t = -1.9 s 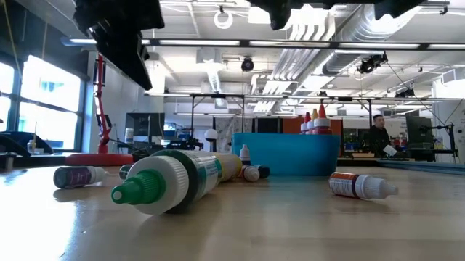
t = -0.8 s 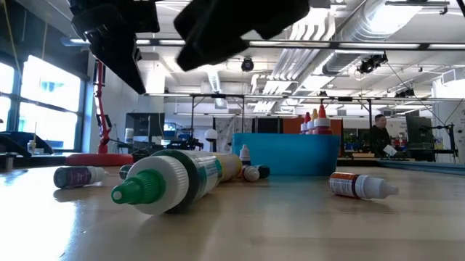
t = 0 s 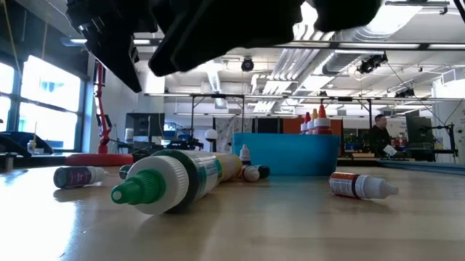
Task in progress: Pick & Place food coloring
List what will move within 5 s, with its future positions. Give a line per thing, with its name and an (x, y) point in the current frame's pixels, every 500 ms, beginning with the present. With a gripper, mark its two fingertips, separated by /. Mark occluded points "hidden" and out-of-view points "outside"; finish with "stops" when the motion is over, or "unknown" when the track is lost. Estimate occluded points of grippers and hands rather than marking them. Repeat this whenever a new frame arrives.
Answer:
large green food coloring bottle: (177, 180) (177, 180) (177, 180) (196, 180) (214, 176) (228, 41) (281, 43) (286, 65) (276, 82) (267, 79) (268, 60)
robot's left gripper: (140, 90)/(140, 90) (140, 90)/(140, 90) (137, 90)/(137, 90) (137, 90)/(137, 90) (137, 90)/(137, 90) (139, 89)/(139, 89) (142, 88)/(142, 88) (155, 80)/(155, 80) (156, 80)/(156, 80) (161, 80)/(161, 80) (201, 41)/(202, 36)
robot's right gripper: (178, 54)/(158, 59) (217, 51)/(152, 47) (157, 156)/(100, 136) (192, 213)/(148, 195) (185, 204)/(156, 190) outside outside/(260, 3) (268, 43)/(271, 47) (261, 72)/(265, 74) (257, 59)/(260, 62) (259, 36)/(262, 42)

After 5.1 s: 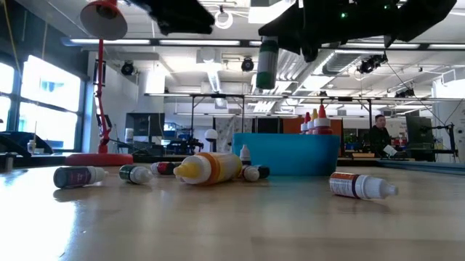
large green food coloring bottle: (268, 57) (269, 46) (268, 47) (268, 47) (268, 47) (269, 48) (269, 48) (270, 55) (271, 61) (271, 64) (271, 74)
robot's left gripper: (213, 31)/(215, 23) (253, 31)/(261, 19) (263, 49)/(270, 36) (268, 47)/(275, 33) (269, 44)/(276, 29) (281, 51)/(289, 39) (286, 57)/(293, 47) (284, 61)/(291, 53) (281, 65)/(289, 58) (282, 64)/(288, 59) (277, 72)/(283, 68)
robot's right gripper: (259, 32)/(262, 38) (260, 19)/(261, 26) (260, 20)/(261, 26) (260, 18)/(261, 25) (260, 17)/(261, 23) (260, 14)/(260, 21) (260, 19)/(261, 26) (260, 28)/(262, 34) (261, 36)/(263, 41) (261, 38)/(264, 43) outside

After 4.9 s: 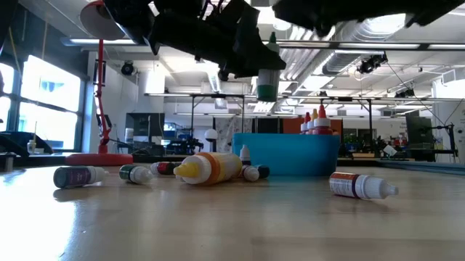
large green food coloring bottle: (270, 70) (278, 93) (284, 115) (286, 134) (284, 138) (283, 140) (283, 141) (283, 141) (282, 141) (282, 141) (286, 126)
robot's left gripper: (278, 71)/(284, 67) (279, 84)/(286, 80) (297, 114)/(305, 112) (287, 129)/(296, 128) (284, 129)/(292, 127) (282, 133)/(292, 132) (284, 132)/(299, 130) (284, 128)/(299, 126) (281, 124)/(295, 122) (281, 129)/(289, 128) (286, 120)/(293, 119)
robot's right gripper: (272, 8)/(274, 15) outside outside outside outside stops

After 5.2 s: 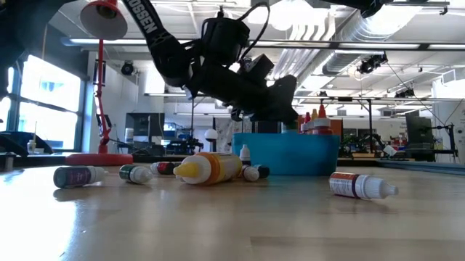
large green food coloring bottle: (288, 118) (286, 132) (286, 139) (288, 141) stops
robot's left gripper: (288, 118)/(295, 117) (283, 131)/(290, 130) (282, 132)/(292, 131) (288, 125)/(295, 123) (287, 127)/(295, 125) (285, 123)/(298, 121) (270, 80)/(282, 78) (211, 23)/(214, 17) (198, 19)/(200, 13) (156, 53)/(155, 52) (131, 86)/(127, 83)

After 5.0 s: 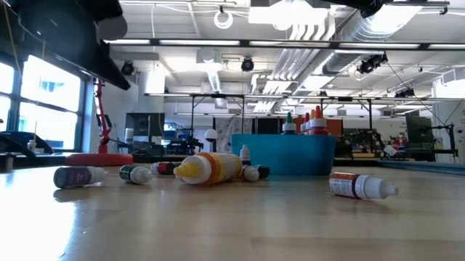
large yellow food coloring bottle: (210, 168) (210, 168) (210, 168) (210, 168) (210, 168) (210, 168) (210, 168) (210, 168) (213, 167) (221, 164) (239, 150)
small white-capped dropper bottle: (245, 160) (245, 160) (245, 160) (245, 160) (245, 160) (245, 160) (245, 160) (247, 160) (254, 161) stops
robot's left gripper: (131, 86)/(127, 83) (138, 89)/(134, 82) (145, 101)/(140, 98) (145, 101)/(140, 98) (145, 106)/(141, 103) (152, 97)/(122, 107) (209, 96)/(176, 110) (222, 140)/(182, 156) (217, 164)/(183, 176) (219, 167)/(185, 179) (218, 178)/(201, 184)

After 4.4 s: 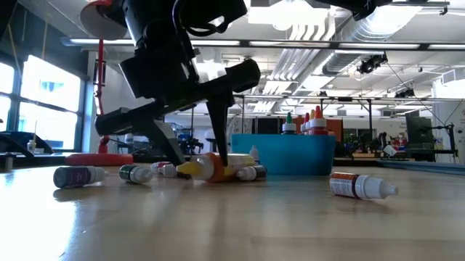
large yellow food coloring bottle: (217, 167) (236, 153) (254, 139) (272, 165) (272, 165) (272, 165) (272, 165) (270, 165) (262, 166) (262, 166) (280, 134)
small dark bottle with red label: (251, 173) (258, 173) (264, 173) (284, 175) (260, 178) stops
robot's left gripper: (221, 166)/(186, 178) (212, 182)/(195, 187) (269, 131)/(255, 139) (286, 64)/(285, 64) (239, 71)/(237, 70) (259, 132)/(248, 135) (275, 145)/(268, 151) (288, 158)/(283, 164) (277, 167)/(271, 174) (274, 169)/(269, 174) (295, 137)/(293, 138)

